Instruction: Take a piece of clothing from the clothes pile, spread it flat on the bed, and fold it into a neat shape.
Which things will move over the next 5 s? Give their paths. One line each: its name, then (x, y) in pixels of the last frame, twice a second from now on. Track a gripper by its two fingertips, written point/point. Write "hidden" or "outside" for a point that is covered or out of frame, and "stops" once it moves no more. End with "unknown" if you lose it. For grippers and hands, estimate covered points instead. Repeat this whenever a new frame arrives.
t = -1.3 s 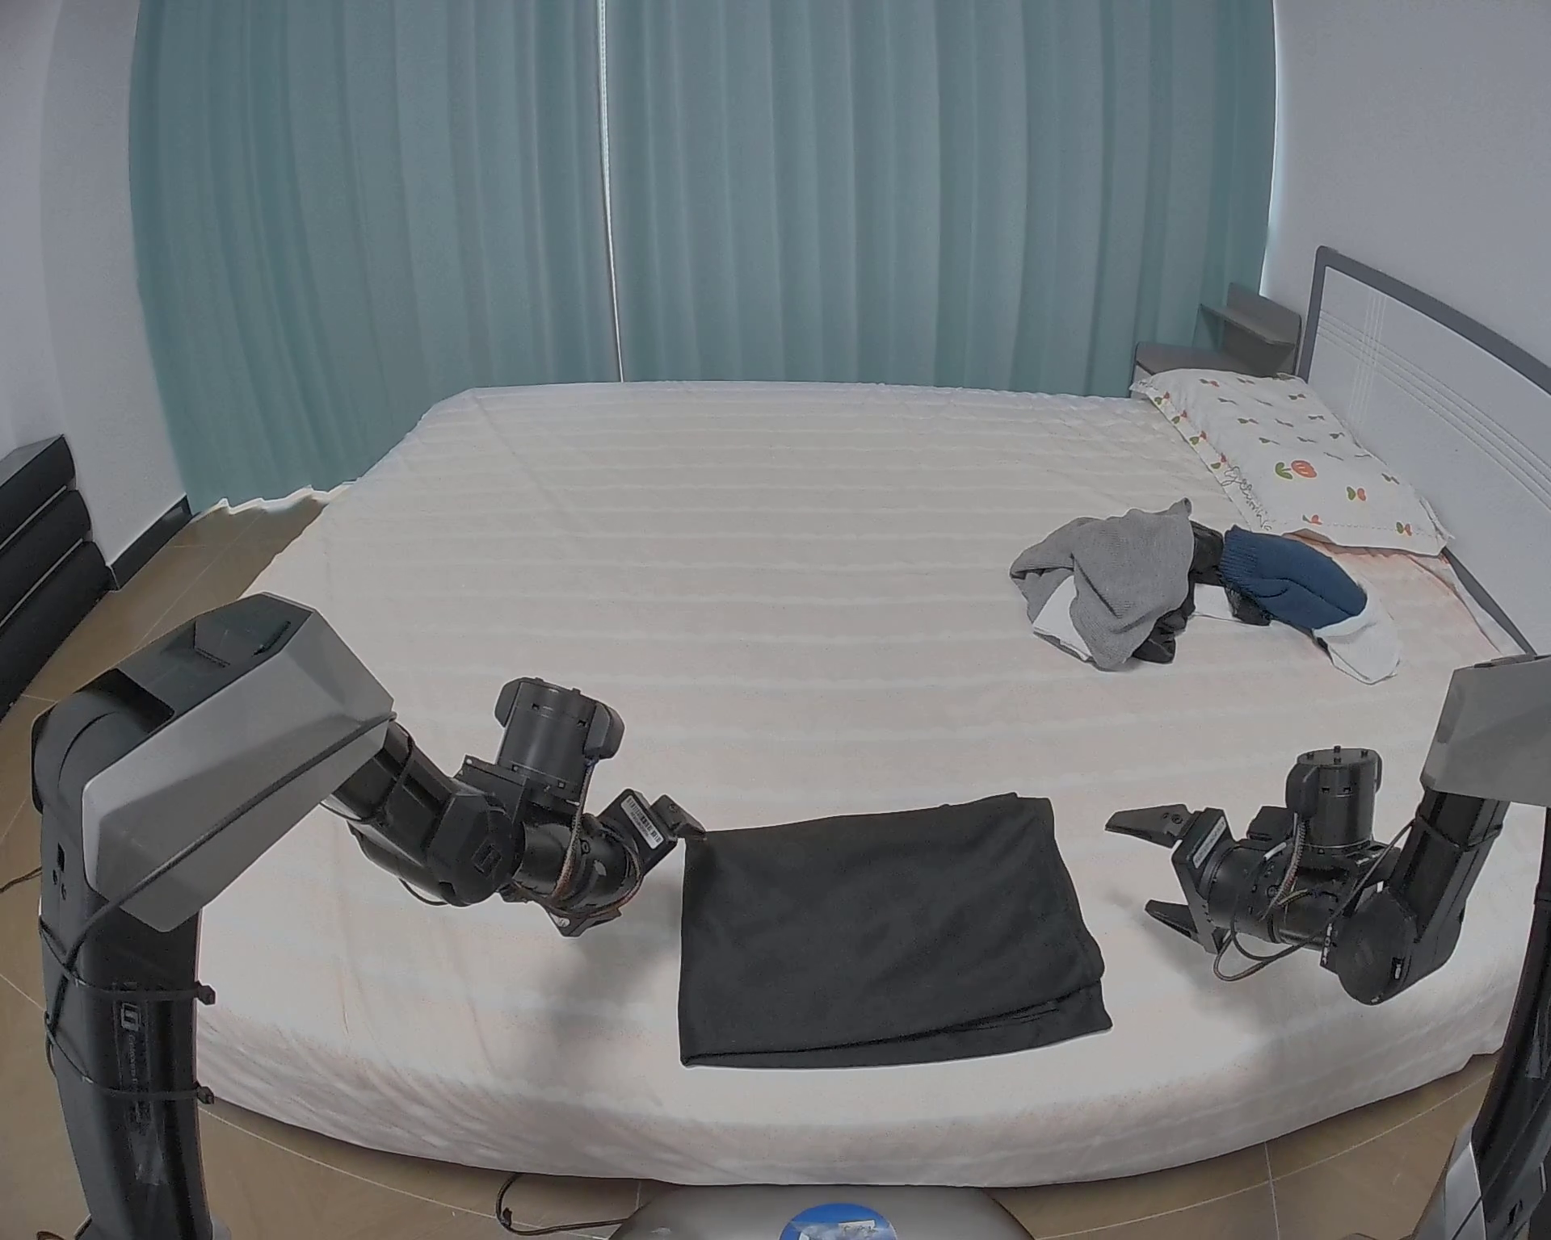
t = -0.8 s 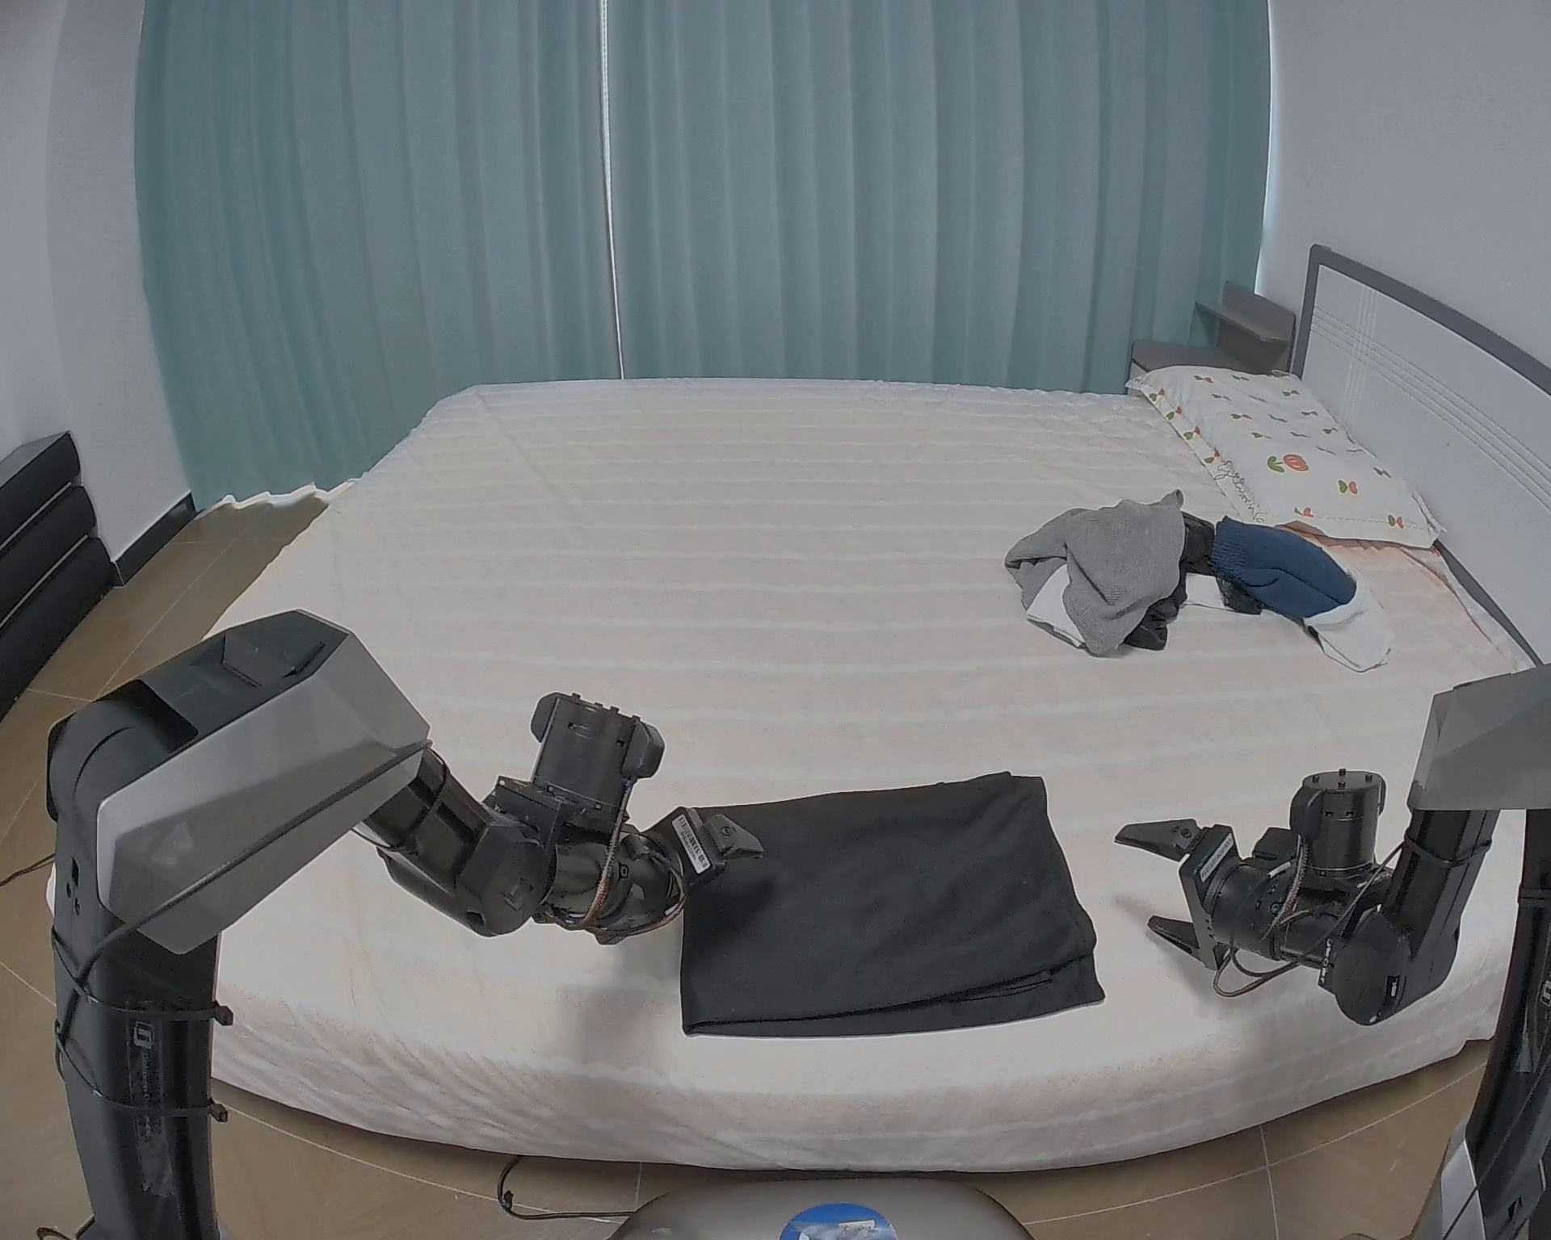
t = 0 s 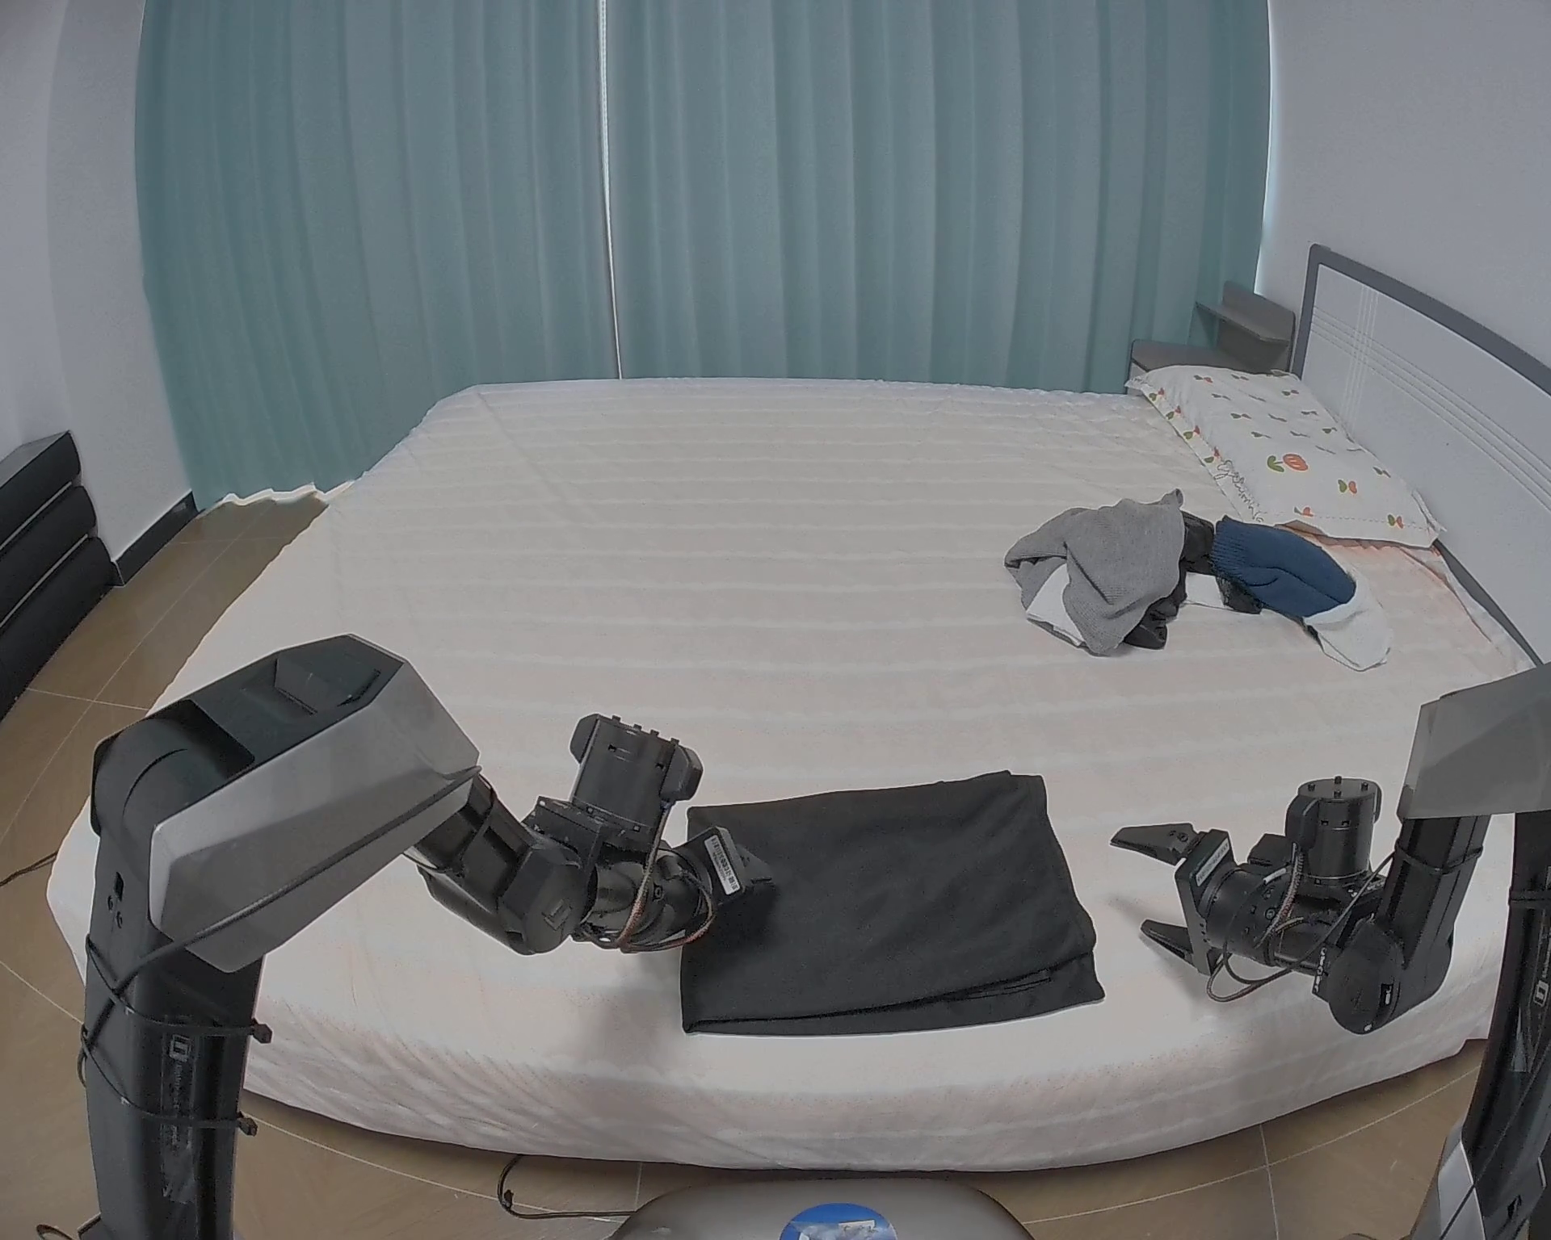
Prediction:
robot's left gripper: (698, 907)/(752, 879) (713, 898)/(719, 894) (708, 889)/(714, 885) (691, 879)/(697, 875) (684, 879)/(690, 876) (677, 885)/(683, 881) (679, 899)/(685, 896) (640, 928)/(731, 866) (626, 920)/(713, 852) (605, 923)/(690, 851) (477, 814)/(562, 719)
robot's right gripper: (1121, 828)/(1148, 914) (1121, 830)/(1148, 915) (1121, 830)/(1148, 915) (1121, 830)/(1148, 915) (1121, 831)/(1148, 916) (1121, 831)/(1148, 916) (1121, 831)/(1148, 916) (1121, 831)/(1148, 916) (1119, 833)/(1147, 918) (1112, 842)/(1141, 926) (1140, 793)/(1190, 873)

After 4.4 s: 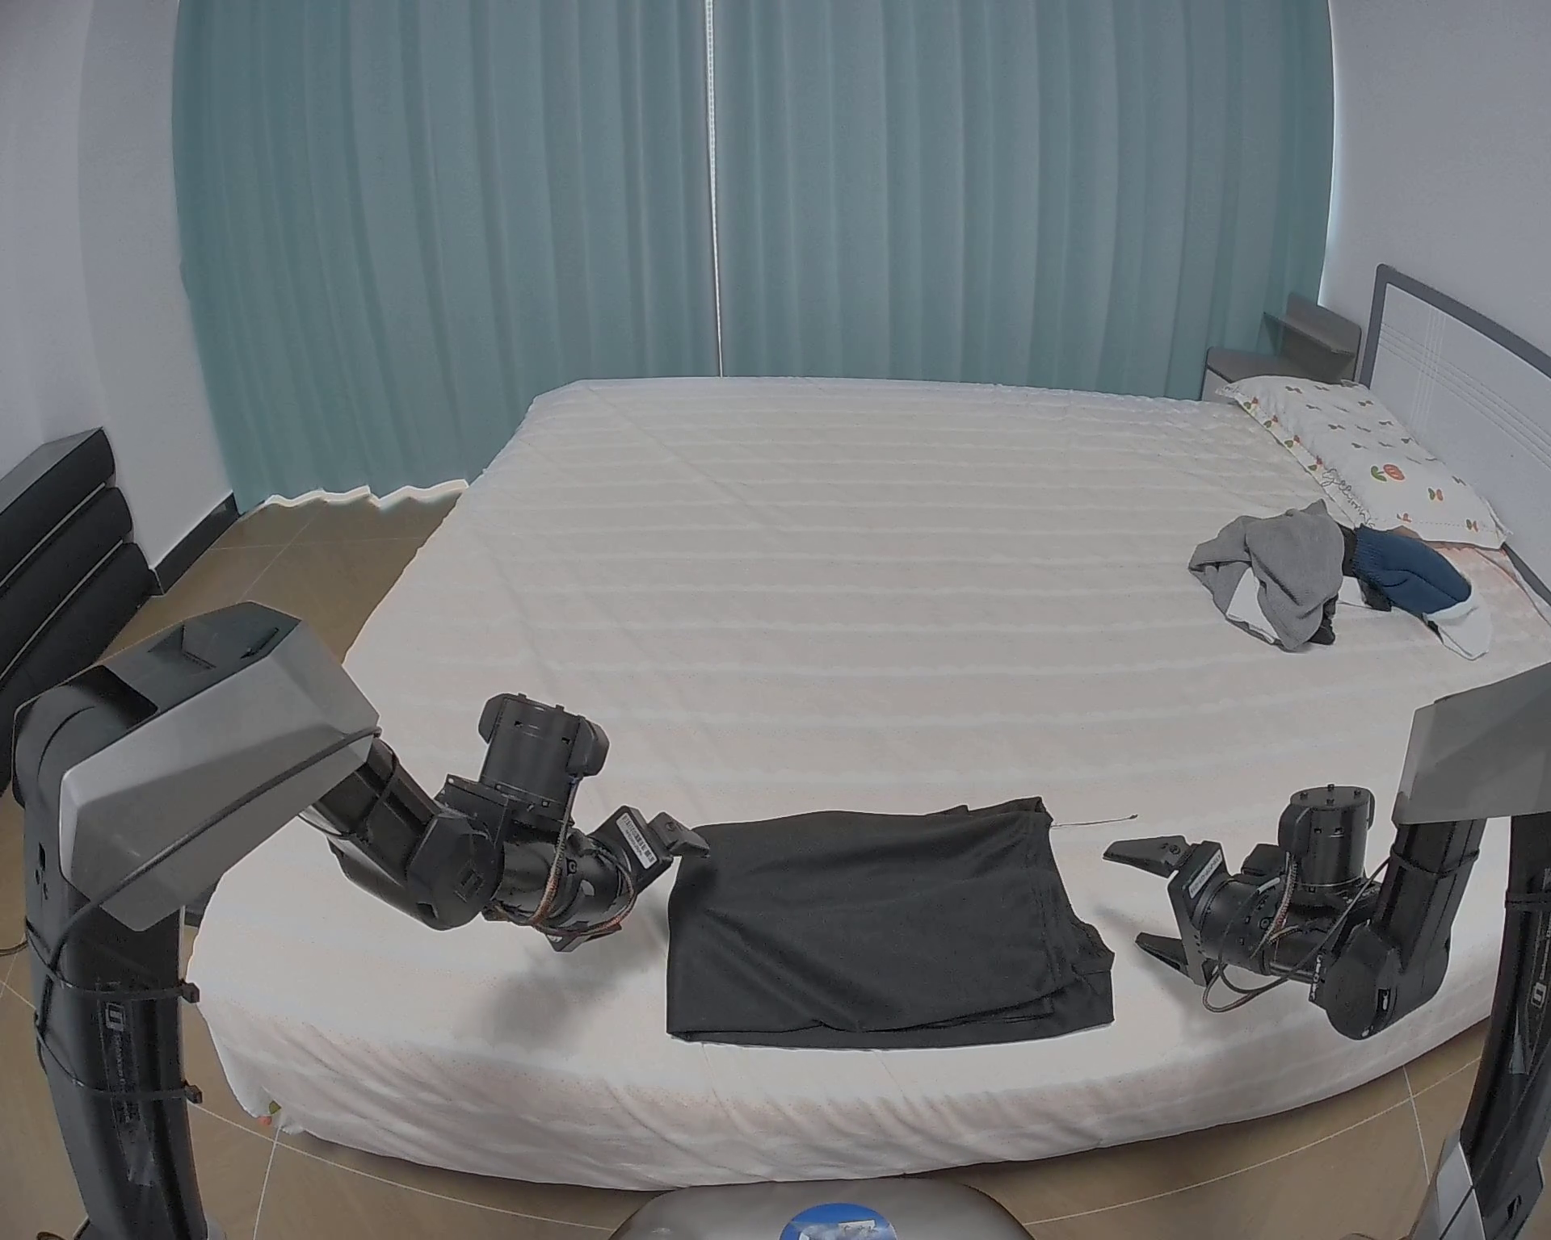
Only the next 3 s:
robot's left gripper: (615, 923)/(699, 852) (512, 843)/(597, 753) (321, 734)/(412, 627) (12, 710)/(76, 604) outside (6, 997)/(93, 1019) (72, 1031)/(180, 1089)
robot's right gripper: (1114, 841)/(1143, 925) (1123, 813)/(1167, 893) (1258, 752)/(1319, 821) (1473, 834)/(1525, 854) (1512, 987)/outside (1485, 1013)/outside (1445, 1054)/(1531, 995)

